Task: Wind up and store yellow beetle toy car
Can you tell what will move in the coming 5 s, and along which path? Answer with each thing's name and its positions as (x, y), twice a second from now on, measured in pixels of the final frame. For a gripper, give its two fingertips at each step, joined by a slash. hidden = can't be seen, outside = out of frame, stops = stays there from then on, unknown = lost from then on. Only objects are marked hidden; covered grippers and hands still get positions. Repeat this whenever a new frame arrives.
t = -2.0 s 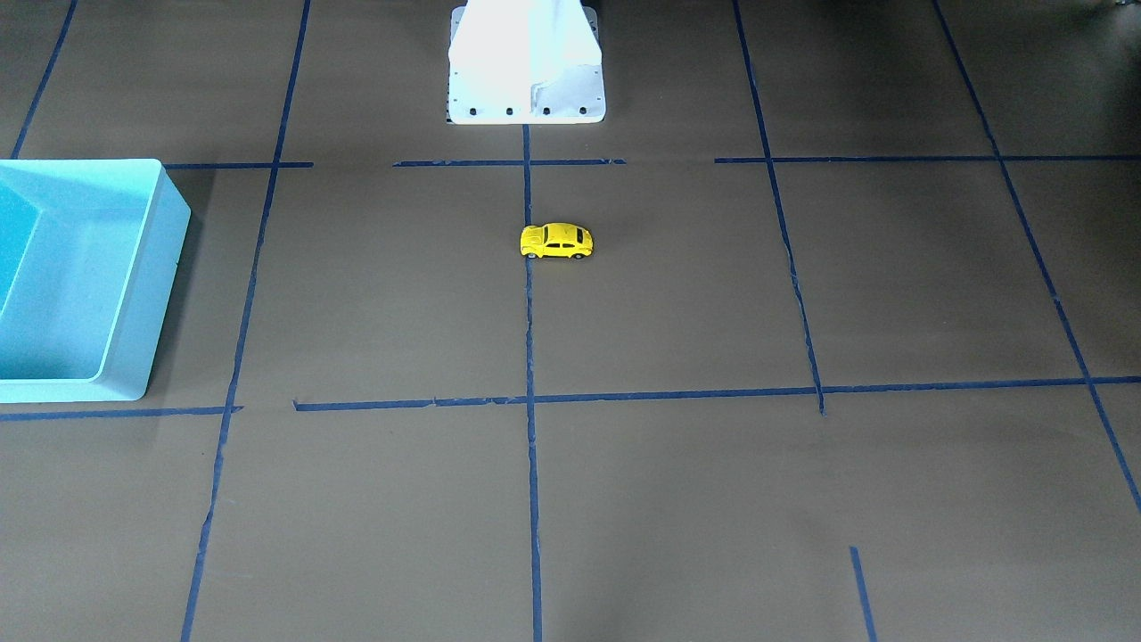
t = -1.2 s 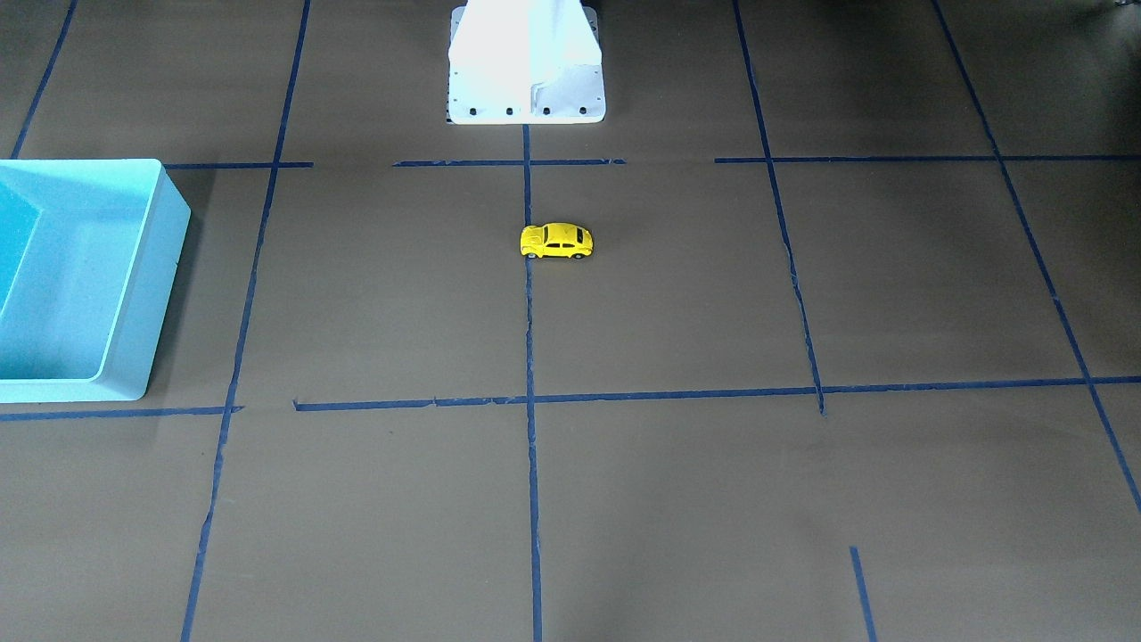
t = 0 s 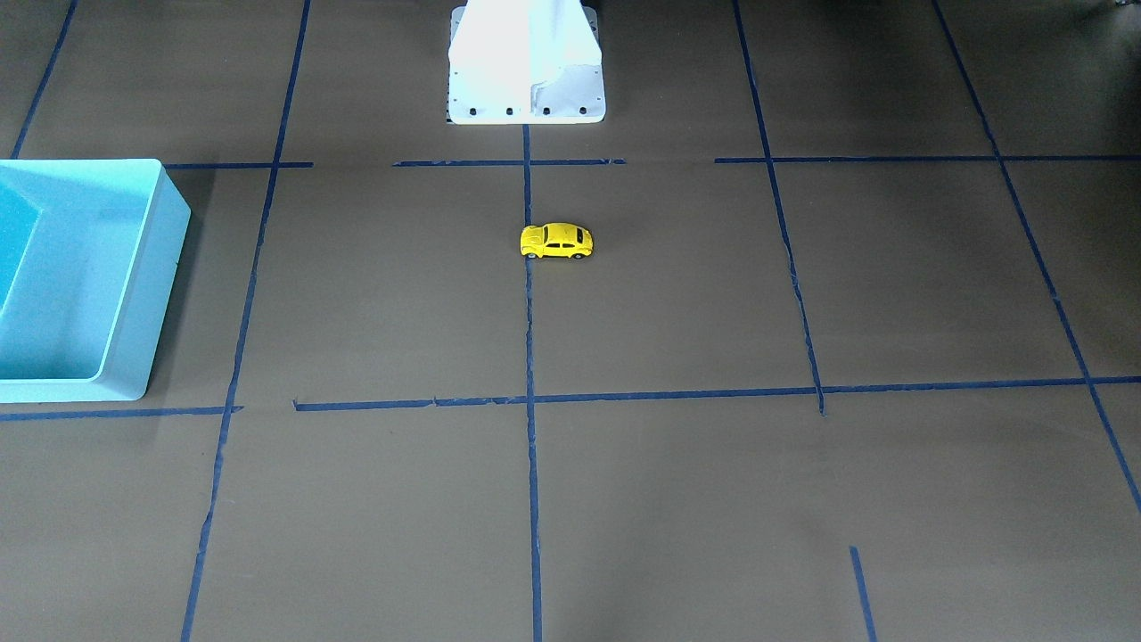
robot's left gripper: outside outside outside/(1097, 170) (1001, 206)/(927, 163) (836, 204)/(791, 152) (666, 188)/(666, 136) (597, 212)/(605, 163) (568, 243)/(574, 195) (558, 249)/(564, 201) (551, 259)/(556, 211) (547, 265)/(551, 217)

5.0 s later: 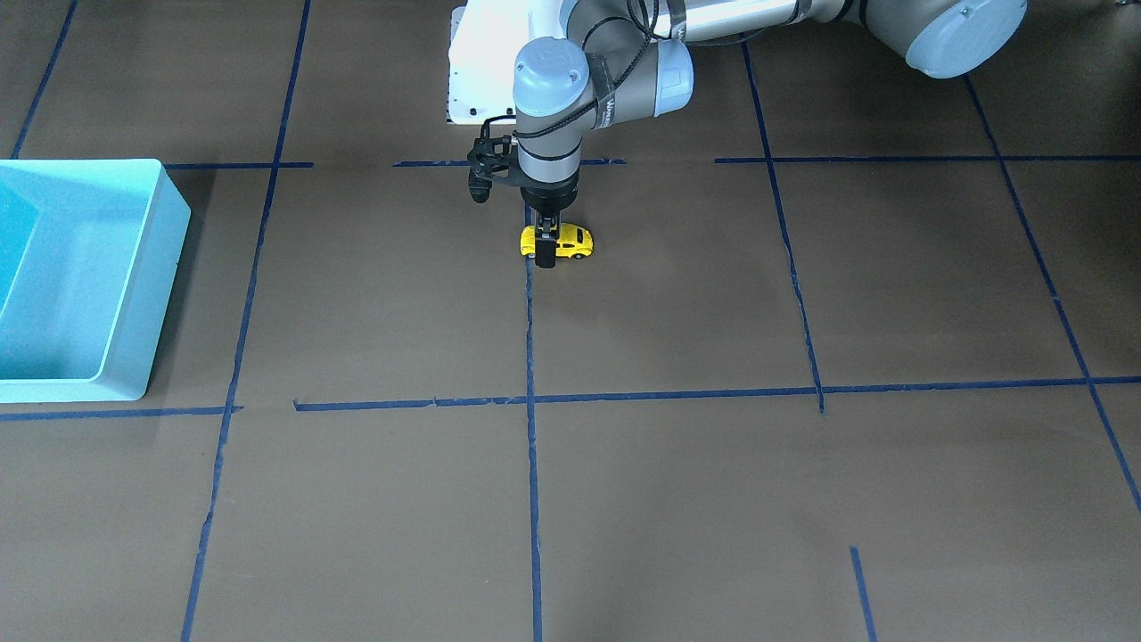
yellow beetle toy car: (556, 241) (556, 241) (556, 241) (555, 247) (554, 253) (553, 260) (555, 272) (572, 281) (624, 285) (677, 289) (574, 289)
robot's left gripper: (546, 265)/(551, 217) (545, 266)/(548, 218) (545, 264)/(548, 220) (545, 258)/(547, 233) (546, 262)/(547, 235) (540, 277)/(542, 251) (539, 288)/(541, 262) (549, 295)/(552, 269) (600, 305)/(602, 278) (669, 308)/(670, 282) (716, 318)/(715, 270)

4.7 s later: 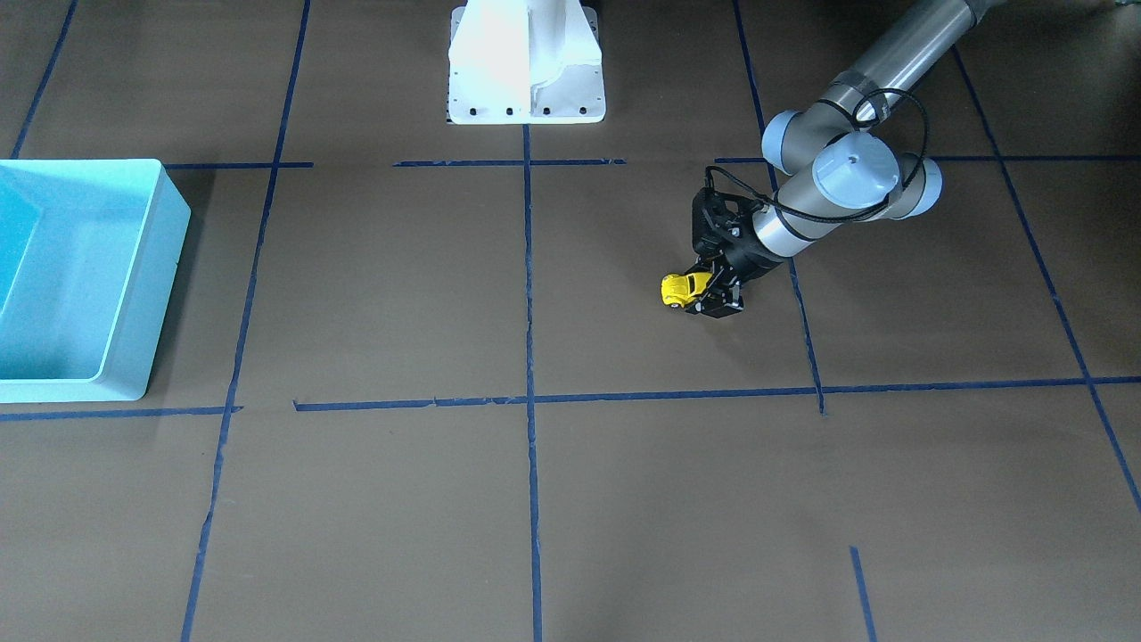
yellow beetle toy car: (697, 291) (495, 288) (293, 286) (220, 285) stops
robot's left gripper: (689, 309)/(690, 279) (729, 320)/(726, 268) (761, 324)/(755, 269) (809, 322)/(796, 262) (879, 299)/(855, 238) (986, 297)/(940, 239) (1085, 312)/(1013, 271) outside/(1111, 263) outside outside outside
robot's right gripper: outside outside outside outside outside outside outside outside (186, 243)/(124, 294) (267, 218)/(238, 272) (249, 232)/(241, 285)

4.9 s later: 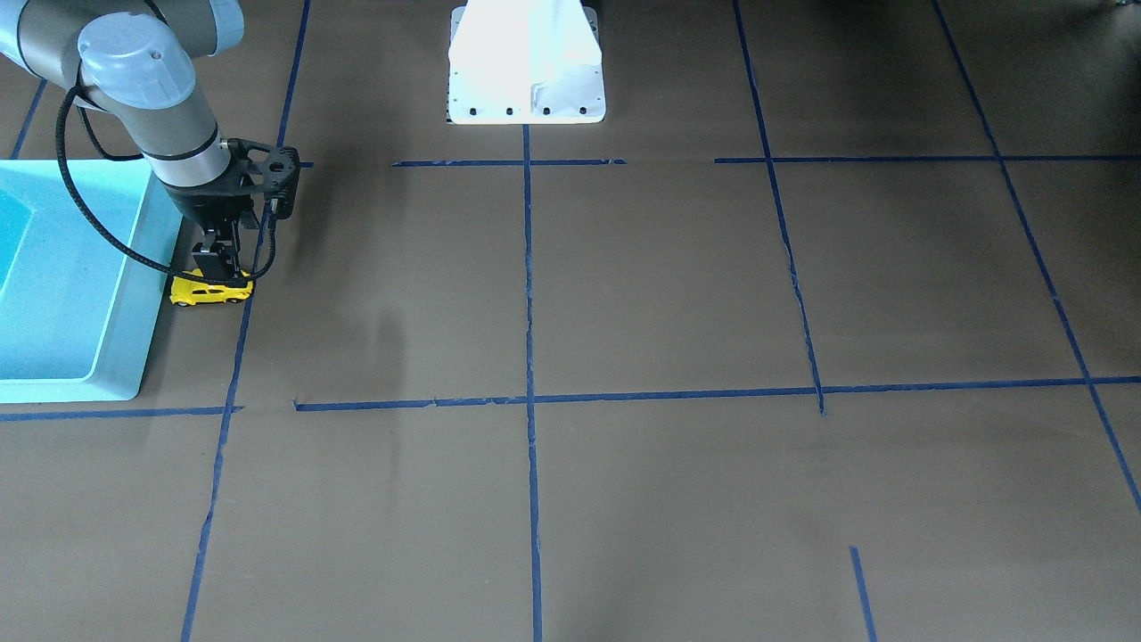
yellow beetle toy car: (212, 285) (212, 285) (212, 285) (212, 285) (211, 285) (211, 285) (153, 259) (63, 218) (57, 240) (55, 265) (56, 283)
robot's right gripper: (255, 228)/(242, 282) (240, 234)/(238, 286) (226, 240)/(229, 292) (214, 250)/(216, 302) (207, 259)/(207, 308) (205, 273)/(205, 300) (179, 243)/(175, 271) (69, 206)/(63, 235) (23, 234)/(16, 264) (35, 259)/(29, 288) (53, 269)/(46, 297)

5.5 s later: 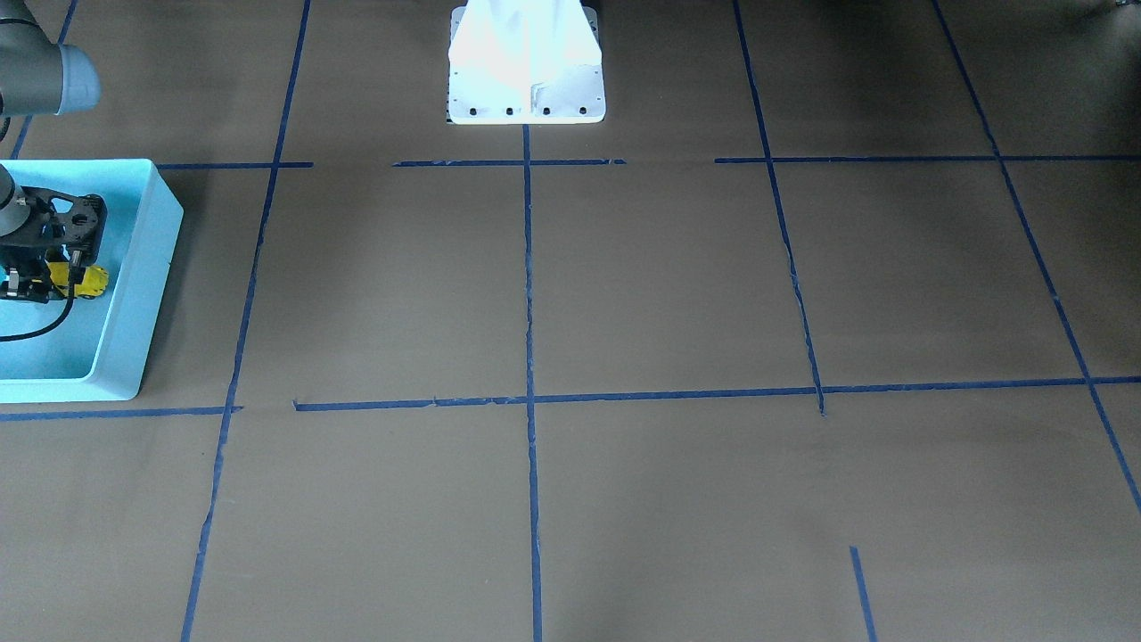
robot's right gripper: (67, 264)/(60, 294) (62, 230)/(48, 286) outside outside outside outside outside outside outside outside outside

